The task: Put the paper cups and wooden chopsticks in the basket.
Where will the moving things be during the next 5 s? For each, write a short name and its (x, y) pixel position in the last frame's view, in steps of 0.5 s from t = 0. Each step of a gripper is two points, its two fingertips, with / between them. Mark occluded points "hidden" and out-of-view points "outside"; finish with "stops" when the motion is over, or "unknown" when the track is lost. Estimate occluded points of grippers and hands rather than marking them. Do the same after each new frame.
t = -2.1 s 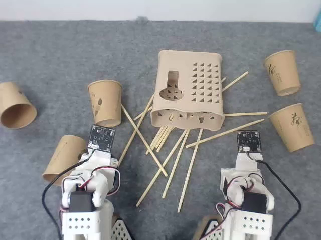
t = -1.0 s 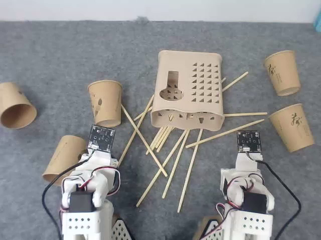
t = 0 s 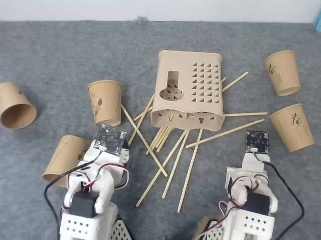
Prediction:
beige plastic basket: (188, 90) (188, 90) (188, 90) (188, 90) (186, 82) (175, 61) (160, 45) (163, 47) (166, 49) stops
left gripper: (116, 156)/(124, 157) (118, 126)/(139, 128) (138, 118)/(157, 121) (148, 109)/(156, 111) (148, 93)/(152, 94) (139, 63)/(143, 62) (127, 48)/(133, 47) (115, 69)/(128, 68) (103, 90)/(123, 88) (99, 113)/(120, 111) (103, 127)/(124, 124)
right gripper: (240, 173)/(244, 173) (240, 173)/(244, 173) (240, 173)/(244, 173) (240, 173)/(244, 173) (240, 173)/(244, 173) (240, 173)/(244, 173) (240, 172)/(244, 173) (240, 172)/(245, 172) (240, 171)/(245, 172) (238, 160)/(246, 160) (231, 117)/(244, 117)

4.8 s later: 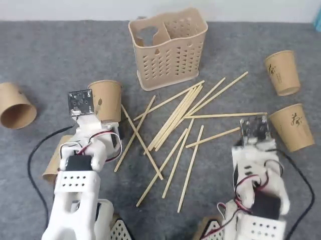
beige plastic basket: (168, 49) (168, 49) (168, 49) (168, 49) (169, 49) (171, 58) (165, 51) (165, 50) (165, 54) (163, 59) (162, 67)
left gripper: (102, 129)/(122, 127) (104, 123)/(126, 119) (104, 121)/(128, 116) (104, 120)/(128, 115) stops
right gripper: (236, 143)/(247, 143) (224, 79)/(240, 77) (187, 49)/(204, 46) (188, 43)/(204, 41) (188, 37)/(204, 35) (193, 47)/(200, 46) (186, 40)/(201, 38) (193, 37)/(208, 36) (197, 40)/(208, 40) (197, 48)/(204, 47) (197, 58)/(202, 58)

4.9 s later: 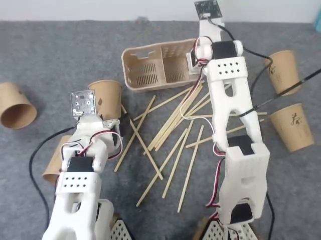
beige plastic basket: (161, 65) (163, 74) (166, 68) (169, 62) (173, 56) (174, 54) (169, 58) (171, 59) (168, 61) (174, 59) (168, 59)
right gripper: (197, 55)/(202, 55) (199, 71)/(204, 71) (199, 52)/(204, 51) (203, 49)/(208, 49) (207, 47)/(212, 46) (208, 46)/(213, 46) (203, 53)/(208, 53) (204, 53)/(209, 53) (203, 53)/(208, 53) (208, 55)/(213, 55) (202, 51)/(207, 50)

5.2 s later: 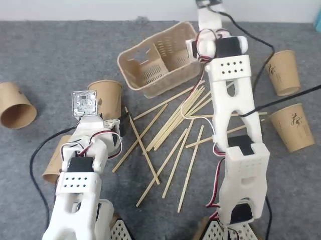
beige plastic basket: (160, 61) (170, 59) (173, 66) (177, 74) (176, 86) (175, 96) (172, 99) (174, 85) stops
wooden chopstick: (140, 137) (140, 137) (140, 138) (140, 139) (140, 141) (140, 144) stops
wooden chopstick: (170, 101) (170, 101) (170, 101) (171, 102) (172, 110) (176, 117) (180, 121) stops
wooden chopstick: (226, 116) (226, 116) (226, 116) (226, 116) (228, 118) (231, 122) stops
wooden chopstick: (217, 95) (217, 95) (217, 95) (217, 95) (222, 99) (228, 104) (231, 106) stops
bunch of wooden chopsticks: (175, 119) (175, 119) (175, 119) (176, 119) (177, 125) (182, 130) stops
right gripper: (195, 47)/(200, 46) (203, 49)/(208, 49) (206, 60)/(211, 60) (209, 71)/(214, 71) (208, 87)/(213, 87) (209, 98)/(214, 97) (207, 89)/(212, 88) (206, 74)/(216, 73) (222, 72)/(242, 72) (266, 104)/(285, 109) (274, 97)/(293, 103)

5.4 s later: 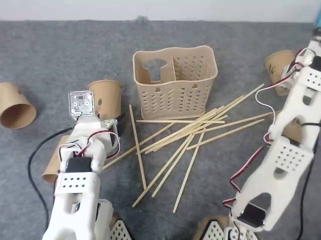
brown paper cup: (292, 127) (300, 133) (304, 152) (306, 170) (306, 179) (305, 179) (299, 174) (308, 163) (282, 118) (239, 68) (206, 49)
right gripper: (281, 91)/(299, 98) (293, 112)/(307, 121) (304, 134)/(313, 145) (309, 155)/(317, 166) (313, 169)/(320, 180) (313, 175)/(319, 183) (312, 173)/(317, 178) (319, 160)/(320, 164) (295, 118)/(299, 121) (253, 72)/(259, 73) (221, 54)/(229, 55)

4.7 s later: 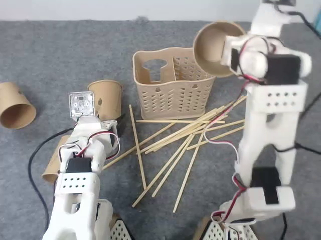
brown paper cup: (220, 49) (204, 51) (202, 56) (202, 56) (201, 54) (198, 52) (195, 52) (194, 55) (194, 55) (195, 55) (204, 55)
right gripper: (234, 54)/(240, 55) (222, 55)/(232, 56) (222, 58)/(241, 60) (236, 81)/(257, 83) (223, 85)/(244, 85) (210, 68)/(231, 66) (199, 62)/(224, 59) (189, 65)/(217, 60) (191, 57)/(214, 53) (193, 51)/(209, 47) (194, 50)/(203, 47)

